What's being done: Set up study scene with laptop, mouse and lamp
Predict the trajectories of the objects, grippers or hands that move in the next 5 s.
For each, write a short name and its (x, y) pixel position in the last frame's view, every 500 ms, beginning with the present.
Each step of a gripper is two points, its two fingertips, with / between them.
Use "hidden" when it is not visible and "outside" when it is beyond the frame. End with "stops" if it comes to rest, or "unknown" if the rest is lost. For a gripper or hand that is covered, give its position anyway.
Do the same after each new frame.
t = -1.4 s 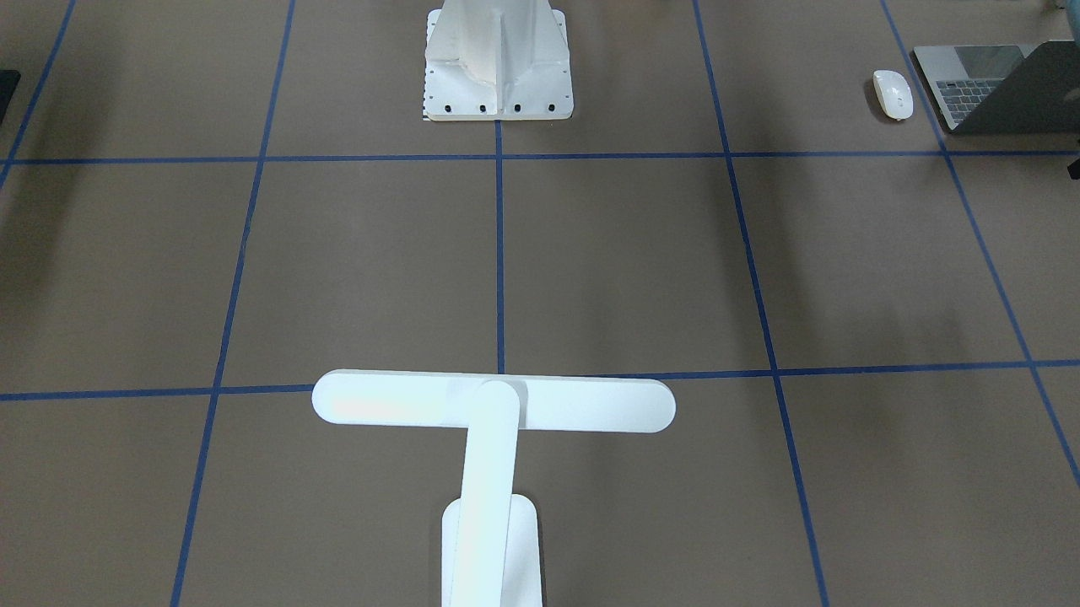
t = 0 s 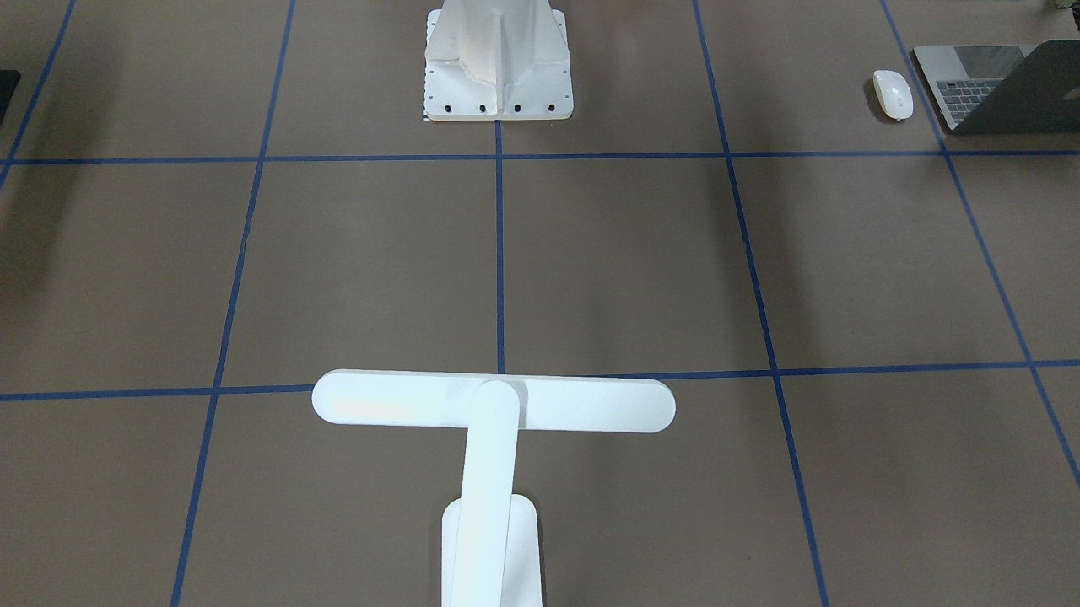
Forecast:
grey laptop: (1014, 89) (1014, 89) (1014, 89) (1014, 89) (1014, 89) (1014, 89) (1014, 89) (1020, 96) (1029, 105) (1034, 119) (1021, 152)

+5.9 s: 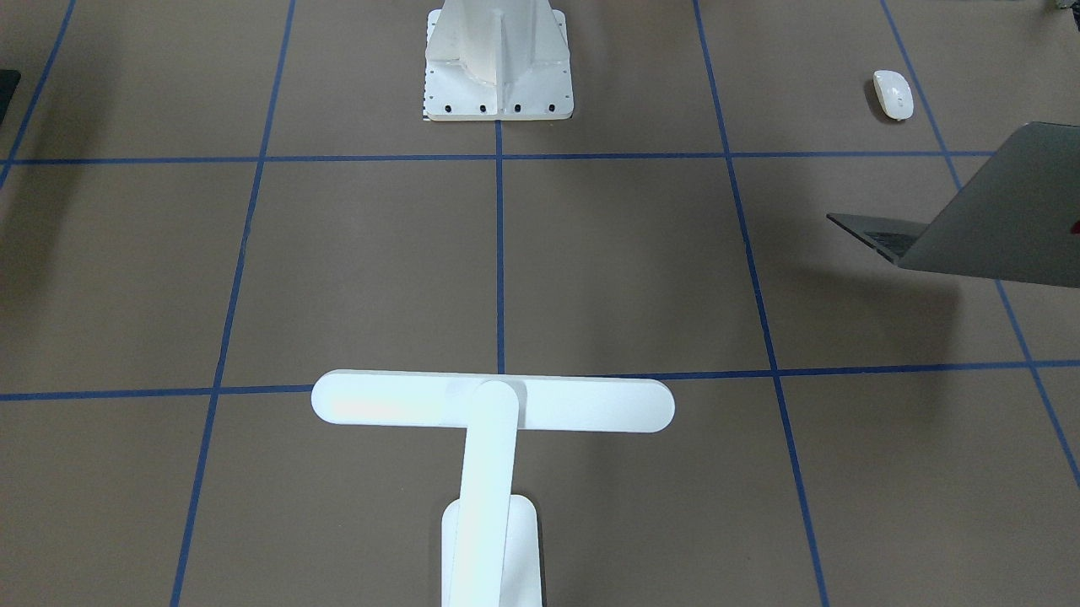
grey laptop: (999, 212) (905, 247) (808, 286) (701, 351) (658, 355) (629, 359) stops
robot's left gripper: outside (974, 205)/(975, 209) (830, 267)/(831, 271) (714, 335)/(715, 339) (657, 365)/(657, 369) (650, 388)/(650, 392) (642, 388)/(643, 392) (640, 373)/(643, 400) (675, 314)/(682, 383) (827, 257)/(823, 307) (1022, 248)/(991, 271)

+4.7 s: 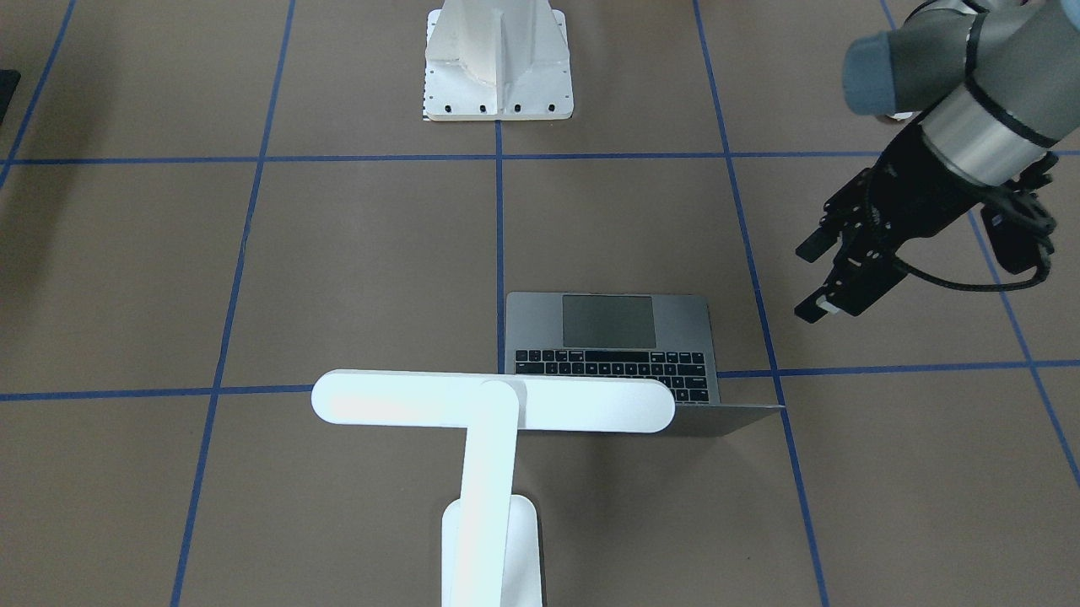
robot's left gripper: (898, 249)/(886, 289) (1075, 246)/(1036, 263) outside outside outside outside outside outside outside stops

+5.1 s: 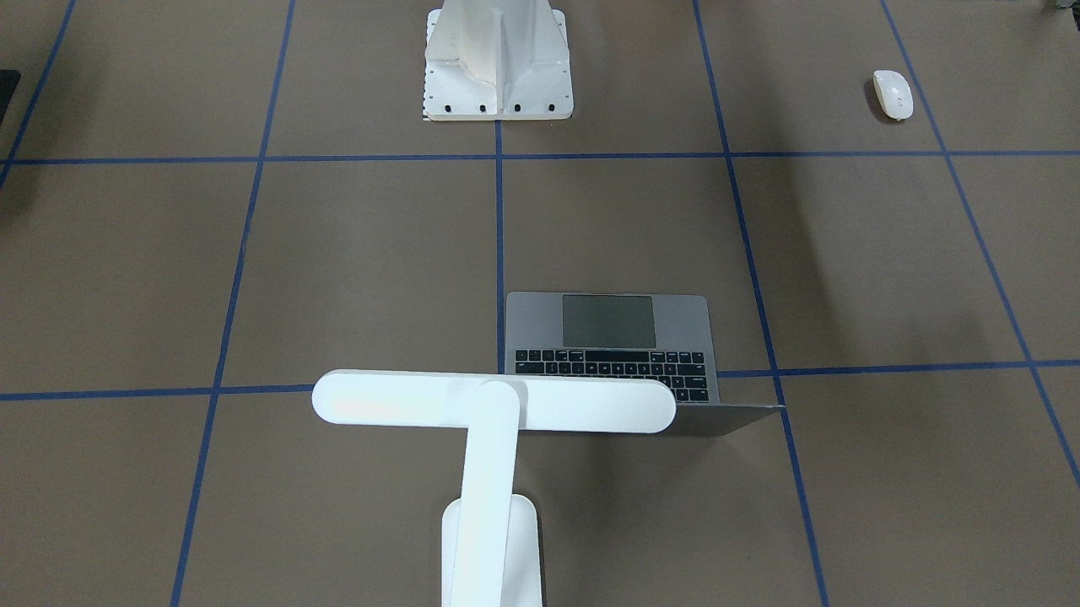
black mouse pad: (5, 91) (5, 91) (5, 91) (5, 91) (6, 90) (6, 89) (7, 88) (10, 120) (14, 155) (69, 201) (142, 251)
robot's right gripper: outside outside outside outside outside outside outside outside outside outside (34, 269)/(33, 268)

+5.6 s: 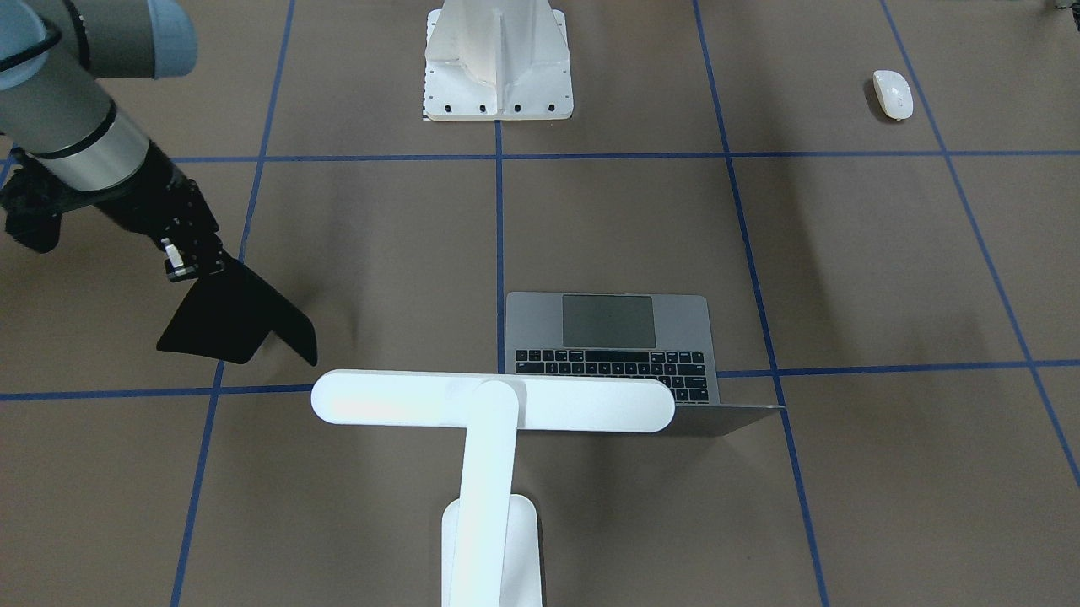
black mouse pad: (235, 315) (305, 323) (357, 338) (374, 363) (389, 384) (395, 382) (400, 374) (403, 359) (407, 344) stops
robot's right gripper: (236, 278)/(236, 277) (331, 264)/(331, 263) (365, 318)/(365, 317) (383, 371)/(383, 371) (376, 405)/(376, 404) (369, 415)/(369, 414) (422, 395)/(422, 394) (425, 397)/(425, 395) (407, 408)/(406, 376) (405, 415)/(397, 359) (362, 381)/(335, 334)

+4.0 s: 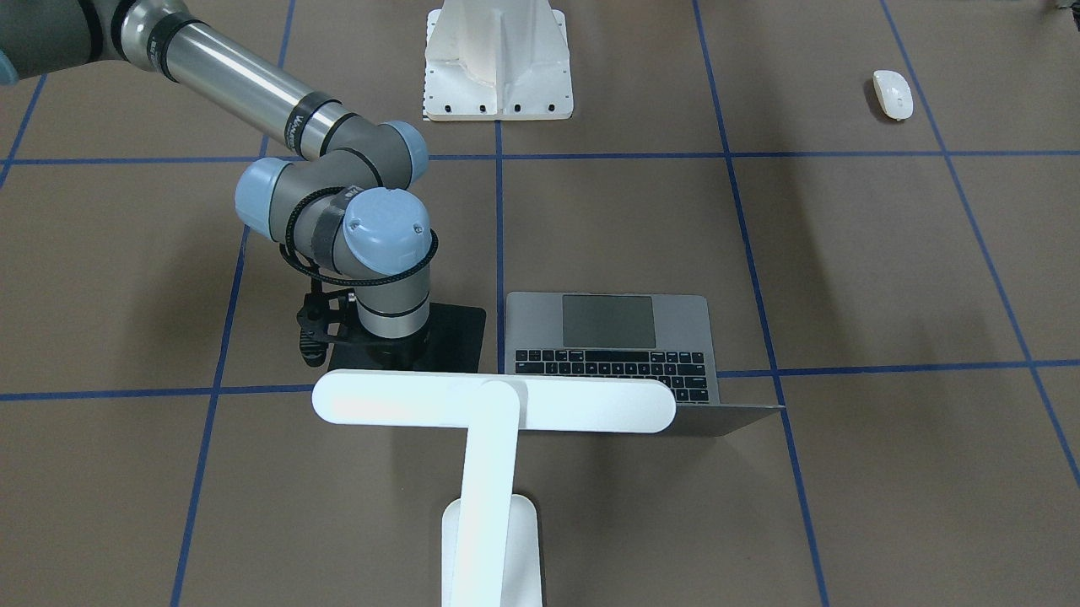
robot's left gripper: outside outside outside outside outside/(1041, 133) (1011, 144)/(960, 136) (997, 107)/(947, 100) (972, 96)/(924, 92) (948, 88)/(900, 82) (931, 86)/(884, 81) (923, 97)/(877, 92)
robot's right gripper: (407, 407)/(406, 376) (405, 415)/(397, 359) (363, 382)/(337, 334) (264, 325)/(208, 294) (133, 284)/(56, 273) (58, 257)/outside (35, 240)/outside stops

